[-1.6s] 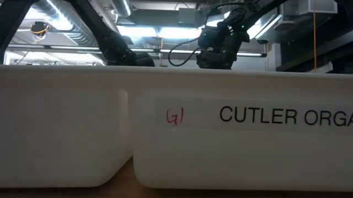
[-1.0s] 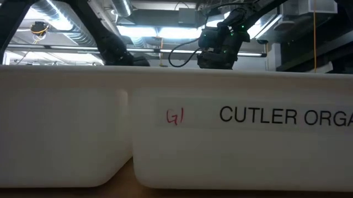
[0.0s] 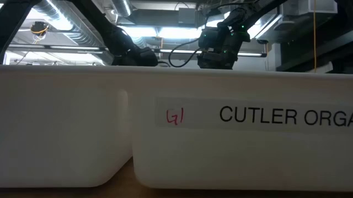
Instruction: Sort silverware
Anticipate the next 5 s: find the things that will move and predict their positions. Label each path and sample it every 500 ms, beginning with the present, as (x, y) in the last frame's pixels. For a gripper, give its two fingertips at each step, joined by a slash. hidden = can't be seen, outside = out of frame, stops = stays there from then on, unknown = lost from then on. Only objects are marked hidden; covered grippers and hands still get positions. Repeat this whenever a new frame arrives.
left gripper: (136, 103)/(148, 103) (136, 103)/(148, 103) (137, 105)/(149, 105) (140, 107)/(152, 107) (142, 110)/(154, 109) (141, 111)/(153, 110) (141, 112)/(153, 111) (142, 112)/(154, 111) (141, 111)/(153, 111) (141, 111)/(153, 111) (145, 110)/(157, 110)
right gripper: (206, 102)/(214, 102) (207, 102)/(215, 102) (207, 101)/(214, 101) (206, 97)/(211, 97) stops

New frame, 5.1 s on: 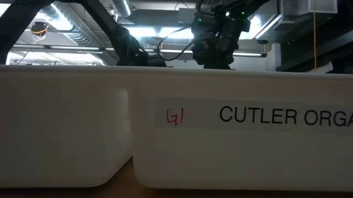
silver table knife: hidden hidden hidden hidden hidden hidden hidden hidden (213, 21) (238, 32) (281, 50)
left gripper: (146, 110)/(158, 109) (148, 110)/(160, 109) (151, 111)/(163, 110) (152, 111)/(163, 111) (152, 111)/(162, 110) (155, 109)/(160, 109) (163, 96)/(167, 97) (175, 75)/(180, 76) (188, 54)/(192, 56) (212, 55)/(218, 56) (246, 72)/(252, 70)
right gripper: (206, 96)/(211, 96) (206, 96)/(211, 96) (208, 89)/(212, 89) (210, 76)/(214, 76) (211, 68)/(215, 68) (212, 68)/(215, 68) (220, 59)/(224, 59) (234, 44)/(238, 45) (249, 30)/(252, 30) (255, 23)/(258, 24) (255, 23)/(258, 24)

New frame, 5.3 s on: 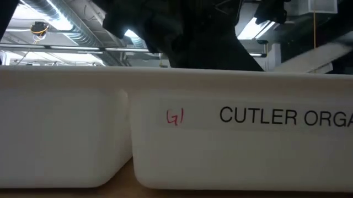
left gripper: (266, 83)/(272, 79) (257, 78)/(262, 70) (248, 74)/(252, 61) (150, 43)/(183, 38) (138, 49)/(164, 47) (126, 55)/(145, 55) (117, 60)/(131, 62) (120, 64)/(136, 63) (122, 68)/(141, 64) (125, 73)/(146, 67) (131, 82)/(149, 80)
right gripper: (255, 23)/(259, 24) (248, 28)/(252, 30) (241, 33)/(244, 36) (208, 53)/(212, 54) (205, 70)/(211, 70) (201, 86)/(211, 86) (198, 99)/(210, 99) (195, 98)/(206, 98) (193, 97)/(203, 97) (191, 94)/(200, 94) (196, 79)/(203, 79)

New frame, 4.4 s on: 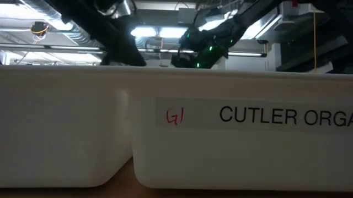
left gripper: (124, 71)/(145, 65) (130, 80)/(149, 77) (136, 89)/(152, 89) (141, 98)/(156, 100) (144, 101)/(156, 102) (141, 98)/(153, 99) (145, 105)/(156, 105) (146, 104)/(152, 104) (150, 91)/(154, 91) (169, 77)/(173, 76) (197, 68)/(202, 65)
right gripper: (190, 97)/(200, 97) (195, 82)/(202, 82) (200, 66)/(205, 68) (204, 57)/(207, 59) (204, 58)/(207, 60) stops

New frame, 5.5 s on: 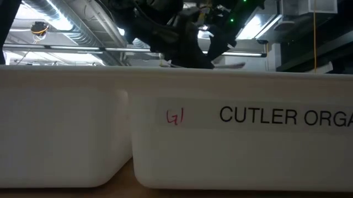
silver fork: (210, 66) (179, 43) (190, 50) (194, 44) (197, 39) (199, 36) (209, 40) (226, 47) (242, 54) (234, 60) (211, 65)
left gripper: (210, 69)/(214, 66) (174, 64)/(178, 61) (190, 53)/(194, 48) (193, 46)/(196, 42) (196, 39)/(198, 36) (197, 36)/(199, 33) (191, 38)/(193, 34) (179, 40)/(183, 36) (168, 42)/(173, 39) (158, 47)/(164, 44) (148, 54)/(155, 52)
right gripper: (206, 59)/(210, 61) (222, 48)/(227, 52) (210, 34)/(213, 40) (205, 35)/(209, 40) (201, 35)/(206, 40) (199, 38)/(202, 41) (207, 43)/(209, 46) (221, 49)/(224, 51) (234, 55)/(238, 57) (238, 66)/(243, 67) (236, 78)/(241, 80)

